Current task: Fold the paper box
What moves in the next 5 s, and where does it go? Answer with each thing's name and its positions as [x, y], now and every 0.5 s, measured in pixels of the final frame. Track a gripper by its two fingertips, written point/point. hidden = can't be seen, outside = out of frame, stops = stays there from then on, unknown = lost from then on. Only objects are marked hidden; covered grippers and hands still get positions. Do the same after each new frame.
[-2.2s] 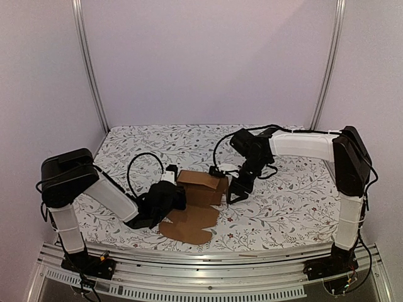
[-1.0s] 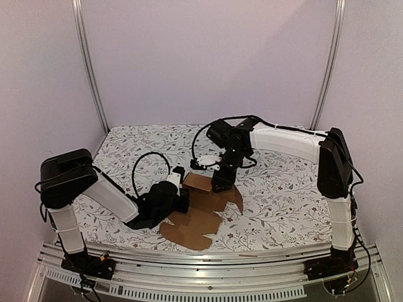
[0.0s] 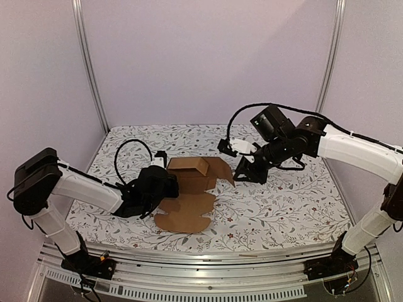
brown cardboard box: [191, 193] [192, 191] [194, 192] [196, 191] [199, 190] [198, 194] [198, 193] [199, 193] [202, 195] [210, 204] [210, 205]
robot's left gripper: [174, 177]/[174, 177] [180, 176]/[181, 176] [183, 176]/[183, 176] [184, 177]/[185, 177] [192, 176]/[193, 176] [191, 181]/[191, 181] [190, 180]/[191, 180] [192, 178]/[192, 178] [204, 181]/[205, 182] [207, 187]/[208, 187] [204, 191]/[205, 191]
robot's right gripper: [234, 180]/[235, 174] [228, 182]/[228, 181] [227, 185]/[227, 184] [230, 187]/[230, 185] [227, 193]/[225, 189] [234, 196]/[233, 194] [231, 199]/[230, 197] [227, 197]/[226, 194] [224, 192]/[222, 189] [224, 196]/[222, 194] [216, 189]/[214, 181]

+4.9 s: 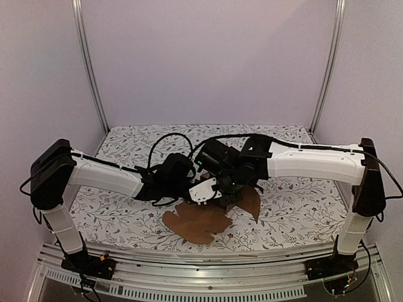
brown cardboard box: [210, 205] [208, 206] [206, 201] [204, 200] [205, 198] [205, 198] [209, 197] [210, 192] [212, 181] [210, 206] [206, 215]
robot's left gripper: [205, 190]/[206, 190] [200, 189]/[201, 189] [200, 183]/[200, 183] [201, 182]/[201, 182] [199, 180]/[200, 180] [199, 180]/[199, 180] [200, 179]/[201, 179] [199, 178]/[202, 178] [206, 181]/[210, 181] [158, 157]/[178, 155] [177, 177]/[196, 181]
robot's right gripper: [218, 195]/[216, 188] [267, 176]/[269, 163] [249, 189]/[250, 177] [235, 193]/[236, 183] [227, 186]/[232, 177] [223, 187]/[230, 177] [221, 183]/[230, 172] [222, 174]/[232, 165] [222, 164]/[233, 156] [215, 191]/[219, 179] [212, 203]/[214, 190]

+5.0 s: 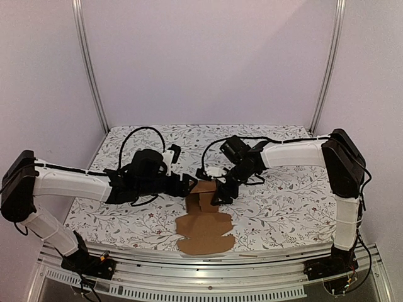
brown cardboard box: [205, 216] [208, 209] [214, 202] [215, 197] [215, 194] [217, 190] [217, 186] [217, 183] [215, 184] [214, 184] [218, 182]
robot's left gripper: [178, 177]/[196, 181] [193, 174]/[208, 179] [194, 176]/[207, 179] [187, 158]/[200, 159] [197, 171]/[207, 172] [199, 169]/[208, 169] [200, 165]/[207, 162] [199, 164]/[204, 159] [198, 164]/[203, 158] [199, 162]/[203, 155] [205, 160]/[207, 152]
robot's right gripper: [213, 204]/[215, 190] [218, 202]/[225, 188] [220, 188]/[229, 177] [219, 182]/[227, 172] [216, 180]/[223, 171] [210, 174]/[215, 169] [214, 167]/[214, 167] [210, 167]/[212, 165] [206, 172]/[208, 170] [209, 170]/[210, 170] [214, 170]/[215, 169]

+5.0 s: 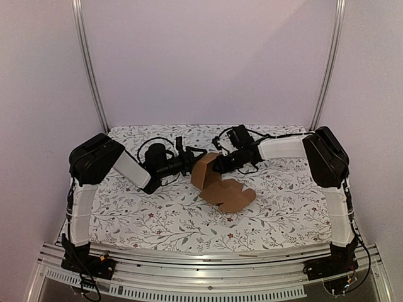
brown cardboard box: [219, 182] [237, 186] [259, 206] [252, 207] [251, 207] [250, 207] [250, 201] [250, 188] [245, 179] [244, 177] [247, 205]
robot's left gripper: [205, 160]/[207, 152] [195, 169]/[199, 162] [190, 178]/[196, 171] [189, 179]/[195, 173] [189, 185]/[195, 178] [190, 186]/[195, 179] [190, 189]/[195, 183] [214, 192]/[217, 187] [223, 195]/[227, 190] [224, 197]/[229, 192] [203, 203]/[209, 198]
robot's right gripper: [214, 169]/[215, 169] [224, 176]/[224, 175] [253, 203]/[253, 199] [250, 207]/[251, 202] [245, 207]/[246, 202] [245, 209]/[246, 205] [246, 205]/[246, 205] [234, 170]/[234, 169] [231, 168]/[231, 167] [233, 167]/[233, 166] [236, 188]/[237, 186]

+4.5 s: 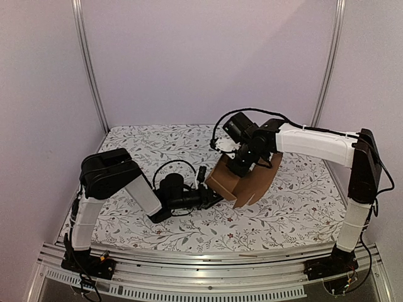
brown cardboard box: [244, 177] [247, 207] [234, 205] [232, 203] [231, 201] [231, 201] [231, 201] [231, 201] [231, 201] [230, 202] [227, 204]
robot's left gripper: [224, 197]/[229, 192] [201, 203]/[208, 198] [186, 187]/[198, 184] [197, 179]/[211, 180] [210, 186]/[223, 188] [215, 194]/[223, 195] [210, 178]/[224, 180] [190, 180]/[206, 178] [198, 184]/[211, 180] [206, 184]/[214, 181] [206, 184]/[214, 181]
robot's right gripper: [233, 167]/[233, 167] [237, 190]/[238, 187] [233, 192]/[235, 184] [238, 185]/[240, 177] [234, 197]/[236, 192] [234, 200]/[235, 197] [240, 191]/[242, 188] [255, 175]/[261, 172] [251, 178]/[259, 178] [244, 179]/[249, 181] [245, 184]/[246, 185]

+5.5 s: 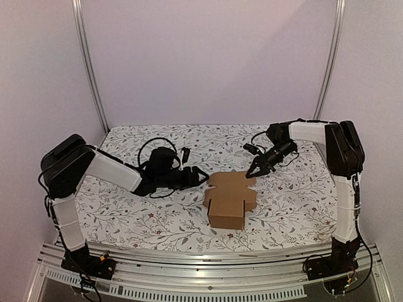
brown cardboard box: [229, 201] [236, 185] [239, 185] [244, 186] [243, 174] [241, 169] [238, 165] [237, 166] [241, 172] [245, 179] [247, 183]
robot's left gripper: [198, 180]/[208, 177] [197, 175]/[207, 179] [212, 167]/[218, 174] [223, 175]/[223, 175] [218, 163]/[218, 163] [218, 160]/[218, 160] [219, 153]/[219, 153] [221, 149]/[229, 149] [184, 150]/[195, 158] [214, 167]/[217, 175] [226, 168]/[227, 176]
robot's right gripper: [248, 177]/[248, 177] [258, 153]/[259, 153] [264, 153]/[264, 153] [264, 156]/[264, 154] [260, 160]/[260, 159] [254, 157]/[254, 157] [252, 153]/[252, 153] [252, 155]/[252, 155] [257, 162]/[257, 161] [258, 166]/[258, 166] [257, 167]/[257, 167]

